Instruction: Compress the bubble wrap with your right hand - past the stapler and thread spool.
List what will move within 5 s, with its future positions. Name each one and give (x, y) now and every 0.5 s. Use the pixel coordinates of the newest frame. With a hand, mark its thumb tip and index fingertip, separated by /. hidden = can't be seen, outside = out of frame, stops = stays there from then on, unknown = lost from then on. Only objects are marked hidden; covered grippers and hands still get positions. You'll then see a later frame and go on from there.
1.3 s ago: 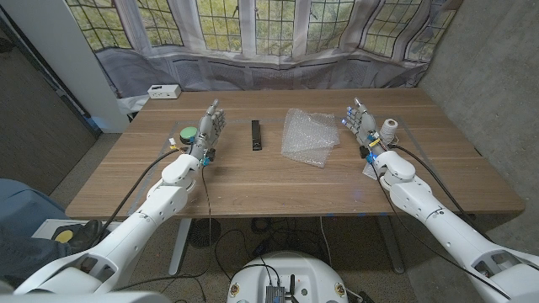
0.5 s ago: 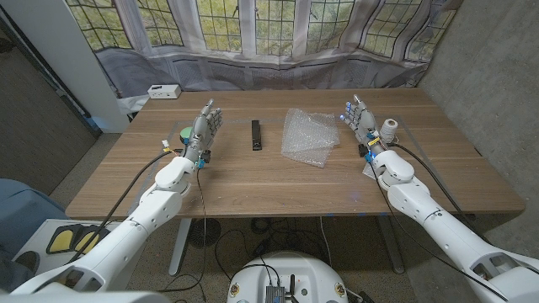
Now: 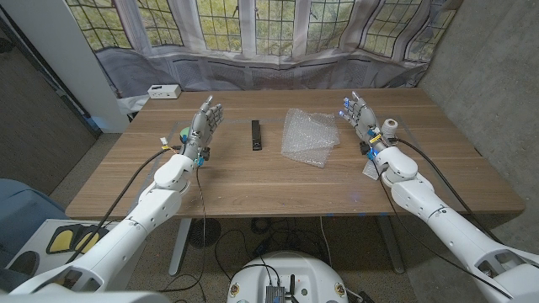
left robot hand: (211, 96)/(221, 105) (213, 95)/(223, 104) (216, 94)/(225, 102) (218, 93)/(227, 101) (220, 92)/(228, 101) (221, 92)/(230, 100) (221, 91)/(230, 99) stops
right robot hand: (353, 92)/(346, 100) (354, 89)/(347, 97) (355, 87)/(348, 93) (355, 85)/(348, 89) (350, 85)/(346, 85) (346, 86)/(344, 82) (335, 86)/(339, 80) (326, 87)/(335, 79) (317, 90)/(328, 77) (310, 95)/(322, 78) (304, 99)/(317, 80)

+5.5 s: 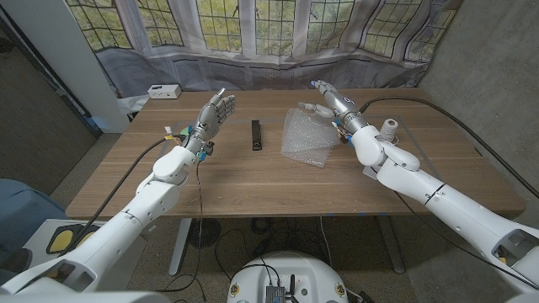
right robot hand: (299, 104)/(312, 82) (296, 109)/(307, 88) (294, 114)/(305, 92) (292, 117)/(303, 96) (291, 121)/(301, 100) (289, 125)/(299, 105) (289, 130)/(299, 109) (289, 134)/(300, 114) (290, 138)/(301, 120) (291, 141)/(299, 124) (293, 142)/(298, 125)

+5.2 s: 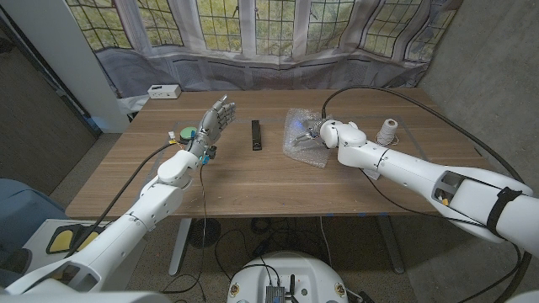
clear bubble wrap: (309, 137) (310, 136) (311, 135) (311, 135) (312, 135) (313, 137) (313, 137) (313, 134) (313, 129) (314, 123) (315, 115)
right robot hand: (295, 141)/(297, 125) (298, 140)/(298, 125) (300, 139)/(299, 127) (303, 138)/(301, 129) (305, 138)/(302, 130) (306, 137)/(303, 130) (307, 136)/(303, 130) (307, 133)/(303, 127) (307, 128)/(304, 121) (308, 122)/(305, 115) (310, 113)/(307, 106)

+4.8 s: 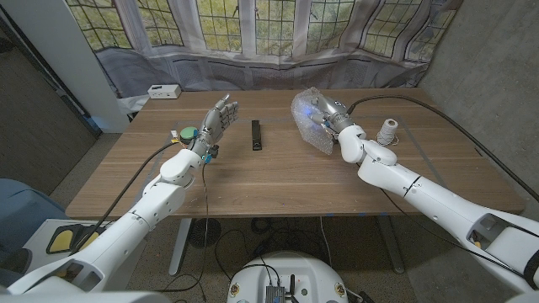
clear bubble wrap: (314, 119) (316, 110) (317, 106) (317, 106) (316, 105) (316, 105) (318, 104) (320, 104) (322, 105) stops
right robot hand: (309, 117)/(306, 110) (311, 108)/(309, 101) (313, 103)/(312, 95) (313, 102)/(313, 93) (314, 101)/(314, 92) (315, 100)/(316, 92) (316, 101)/(317, 92) (318, 102)/(318, 92) (320, 102)/(320, 93) stops

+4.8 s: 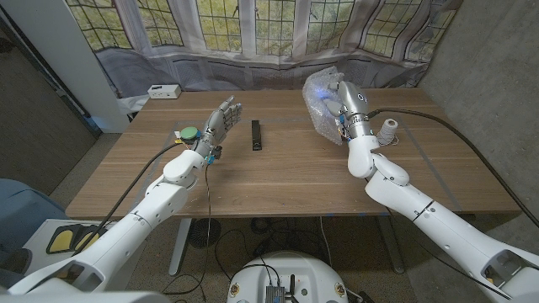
clear bubble wrap: (325, 104) (325, 104) (324, 104) (323, 106) (322, 108) (322, 111) (322, 117) (322, 122) (323, 125) (324, 129) (325, 133)
right robot hand: (323, 101)/(323, 91) (322, 100)/(323, 90) (321, 99)/(322, 90) (320, 100)/(320, 92) (318, 102)/(317, 94) (316, 104)/(315, 97) (316, 109)/(313, 103) (315, 114)/(313, 109) (316, 119)/(313, 113) (316, 123)/(314, 118) (317, 127)/(315, 122)

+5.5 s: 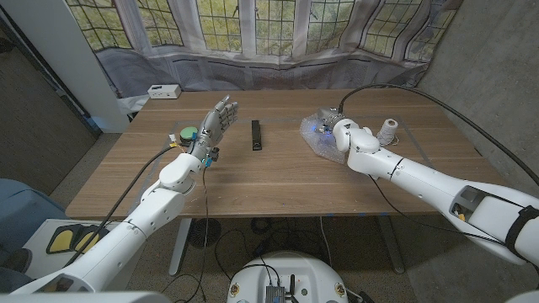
right robot hand: (318, 130)/(316, 125) (318, 131)/(316, 126) (314, 132)/(315, 125) (313, 132)/(315, 122) (311, 133)/(317, 118) (308, 130)/(318, 113) (304, 124)/(314, 106) (301, 112)/(312, 96) (302, 101)/(312, 87) (308, 91)/(317, 82) (318, 84)/(324, 80)

